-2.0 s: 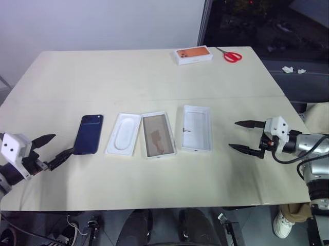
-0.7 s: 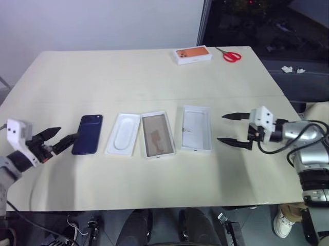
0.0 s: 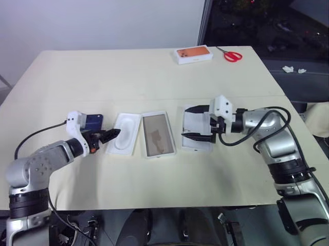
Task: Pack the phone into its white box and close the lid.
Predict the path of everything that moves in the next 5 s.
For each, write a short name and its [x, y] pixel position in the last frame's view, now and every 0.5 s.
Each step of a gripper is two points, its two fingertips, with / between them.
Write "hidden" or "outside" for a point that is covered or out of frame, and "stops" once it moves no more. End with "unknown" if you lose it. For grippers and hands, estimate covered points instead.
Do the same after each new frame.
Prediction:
white moulded insert tray: [124, 134] [124, 134] [128, 133] [128, 133] [132, 126] [151, 127] [158, 130] [162, 133] [162, 133] [161, 133] [158, 133]
left gripper: [121, 130]/[118, 134] [128, 127]/[124, 133] [122, 133]/[120, 136] [121, 132]/[119, 134] [124, 125]/[122, 127] [142, 125]/[141, 127] [150, 128]/[148, 130] [158, 122]/[154, 128] [122, 121]/[137, 127] [105, 118]/[121, 130] [107, 119]/[123, 130]
right gripper: [185, 111]/[180, 134] [185, 111]/[180, 135] [185, 111]/[180, 135] [185, 111]/[180, 135] [189, 113]/[185, 137] [196, 118]/[193, 141] [196, 117]/[193, 140] [196, 116]/[192, 139] [181, 100]/[176, 117] [157, 125]/[157, 127] [157, 132]/[157, 134]

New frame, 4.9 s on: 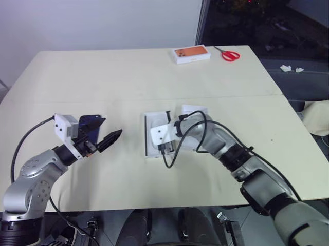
dark blue phone: [87, 134] [87, 134] [87, 134] [87, 134] [87, 134] [85, 135] [84, 135] [90, 136] [96, 136] [102, 137] [106, 138]
white moulded insert tray: [159, 133] [155, 134] [155, 134] [155, 134] [155, 134] [153, 134] [153, 134] [153, 134] stops
left gripper: [106, 118]/[123, 130] [107, 120]/[124, 131] [108, 119]/[125, 130] [106, 120]/[122, 132] [103, 122]/[119, 133] [75, 126]/[90, 130] [71, 128]/[75, 131] [82, 130]/[80, 135] [89, 132]/[86, 137] [96, 133]/[93, 138] [99, 135]/[96, 140]
right gripper: [157, 132]/[157, 134] [154, 132]/[154, 134] [158, 128]/[158, 130] [160, 124]/[160, 126] [162, 121]/[162, 123] [129, 119]/[129, 121] [111, 126]/[111, 128] [110, 133]/[110, 135] [111, 134]/[111, 136] [114, 136]/[114, 138] [116, 137]/[116, 139]

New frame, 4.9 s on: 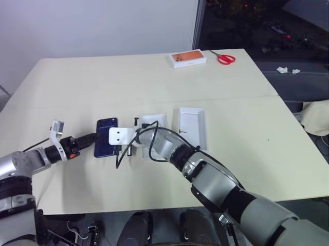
dark blue phone: [106, 137] [106, 138] [106, 140] [105, 141] [101, 141] [98, 142] [97, 143] [96, 142] [95, 138] [103, 133] [138, 126]
left gripper: [99, 135]/[96, 140] [100, 135]/[96, 141] [99, 136]/[96, 142] [100, 137]/[96, 143] [101, 136]/[98, 143] [102, 135]/[100, 144] [104, 141]/[102, 145] [104, 142]/[102, 145] [102, 139]/[101, 142] [109, 133]/[108, 136] [143, 128]/[142, 131]
right gripper: [116, 137]/[116, 139] [116, 137]/[116, 139] [116, 137]/[116, 139] [116, 137]/[116, 139] [114, 138]/[114, 140] [111, 140]/[111, 142] [110, 140]/[110, 142] [110, 140]/[110, 142] [112, 128]/[109, 135] [128, 111]/[123, 127] [182, 115]/[181, 140]

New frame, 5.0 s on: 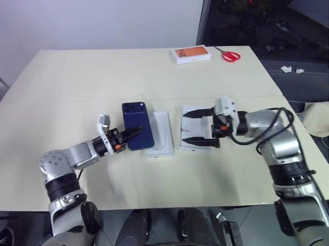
dark blue phone: [138, 126] [143, 125] [125, 115] [111, 117] [108, 120] [111, 120] [111, 120] [124, 128] [135, 132] [139, 133] [142, 135]
white moulded insert tray: [158, 134] [158, 134] [158, 134] [158, 134] [160, 135] [159, 134] [147, 135] [141, 136] [140, 135] [142, 135] hidden
white box base with brown interior: [158, 134] [158, 134] [158, 134] [158, 135] [160, 136] [159, 134] [147, 136] [141, 136] stops
left gripper: [143, 128]/[142, 131] [148, 126]/[146, 129] [132, 117]/[131, 120] [119, 119]/[117, 122] [116, 122]/[115, 126] [118, 122]/[117, 126] [119, 122]/[117, 125] [130, 130]/[129, 133] [141, 132]/[138, 136] [139, 129]/[134, 136] [129, 129]/[123, 135]
right gripper: [182, 115]/[181, 140] [185, 119]/[183, 145] [166, 133]/[164, 159] [156, 144]/[155, 163] [156, 149]/[156, 162] [156, 150]/[156, 157] [144, 145]/[140, 164] [159, 132]/[155, 154] [172, 123]/[167, 144] [170, 121]/[165, 142] [168, 121]/[163, 142]

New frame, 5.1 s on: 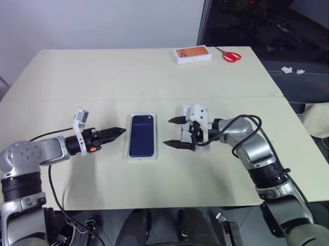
dark blue phone: [142, 136] [142, 136] [145, 136] [169, 137] [184, 138] [183, 139] [181, 139] [181, 139] [179, 139] [177, 139] [175, 139]
white box base with brown interior: [142, 136] [142, 136] [145, 136] [169, 138] [184, 139] [184, 140] [181, 140] [181, 140] [180, 140] [178, 140] [176, 140]
white box lid with blue phone picture: [195, 128] [195, 128] [196, 128] [211, 128] [221, 127] [220, 122] [220, 122] [215, 119] [190, 122] [165, 125] [144, 128]
left gripper: [126, 130]/[121, 134] [121, 130]/[117, 134] [130, 131]/[127, 135] [155, 133]/[153, 136] [170, 134]/[167, 136] [171, 133]/[169, 137] [132, 121]/[143, 131] [117, 128]/[126, 142] [118, 125]/[127, 139] [118, 122]/[128, 136] [120, 121]/[130, 135]
right gripper: [168, 121]/[163, 142] [163, 125]/[161, 133] [160, 128]/[160, 130] [182, 130]/[182, 132] [196, 131]/[196, 133] [201, 121]/[196, 138] [210, 119]/[198, 131] [209, 124]/[206, 129] [186, 125]/[184, 129] [162, 125]/[163, 128] [141, 125]/[144, 128]

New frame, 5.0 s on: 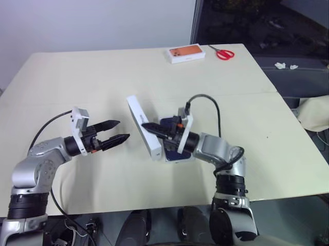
white box base with brown interior: [176, 140] [176, 140] [177, 140] [178, 140] [180, 140] [181, 140] [181, 140] [181, 140] [182, 140] stops
white box lid with blue phone picture: [144, 128] [150, 131] [152, 131] [158, 132] [171, 136] [174, 137] [175, 137] [174, 137] [177, 137] [182, 137] [183, 138]
left gripper: [120, 121]/[130, 135] [128, 125]/[132, 132] [140, 132]/[141, 133] [151, 133]/[152, 135] [168, 133]/[168, 134] [158, 128]/[159, 129] [162, 133]/[162, 135] [160, 136]/[161, 137] [161, 140]/[162, 142] [166, 141]/[166, 143] [167, 139]/[168, 141]
right gripper: [141, 125]/[144, 128] [146, 125]/[149, 129] [151, 123]/[155, 127] [170, 113]/[174, 118] [189, 114]/[184, 127] [189, 121]/[188, 125] [189, 126]/[188, 129] [192, 128]/[191, 130] [193, 126]/[193, 127] [193, 126]/[192, 128] [192, 130]/[192, 131]

